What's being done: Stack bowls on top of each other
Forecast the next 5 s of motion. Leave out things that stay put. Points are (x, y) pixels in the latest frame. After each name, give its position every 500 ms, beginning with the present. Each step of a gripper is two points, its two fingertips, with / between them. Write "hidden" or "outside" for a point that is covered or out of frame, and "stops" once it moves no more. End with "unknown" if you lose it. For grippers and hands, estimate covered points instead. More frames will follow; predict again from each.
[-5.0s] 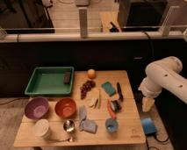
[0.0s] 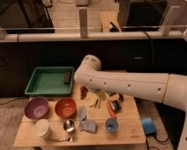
robot gripper: (103, 100)/(105, 98) (101, 97)/(103, 95) (99, 94)/(101, 93) (97, 94)/(99, 92) (93, 99)/(96, 97) (90, 102)/(93, 100) (87, 106)/(91, 104) (84, 109)/(89, 107) (81, 112)/(86, 110) (78, 115)/(84, 113) (75, 119)/(81, 117)

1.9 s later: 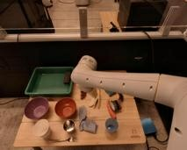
robot gripper: (94, 98)/(96, 97) (91, 102)/(94, 100) (88, 105)/(92, 103) (85, 108)/(89, 106) (82, 112)/(87, 110) (79, 115)/(84, 113) (76, 118)/(82, 116) (74, 119)/(81, 117) (73, 119)/(80, 117) (71, 119)/(79, 118) (70, 119)/(78, 118)

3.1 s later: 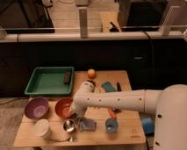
red bowl: (66, 108) (66, 109) (66, 109) (65, 110) (65, 111) (65, 111) (65, 112) (65, 113) (65, 114) stops
shiny metal cup: (69, 126) (69, 127) (70, 127) (70, 128) (70, 128) (70, 129) (70, 129) (70, 130) (71, 130) stops
robot gripper: (75, 119)/(81, 117) (74, 119)/(80, 117) (73, 119)/(80, 117) (71, 119)/(79, 118) (70, 119)/(78, 118) (69, 119)/(77, 118) (67, 119)/(76, 119) (66, 120)/(75, 119) (65, 120)/(75, 119) (64, 120)/(74, 120) (62, 120)/(73, 120)

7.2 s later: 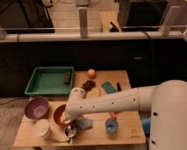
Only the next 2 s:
red bowl: (64, 115) (64, 115) (60, 118) (59, 120) (59, 120)
robot gripper: (62, 120)/(76, 118) (63, 119)/(80, 116) (67, 118)/(72, 118) stops

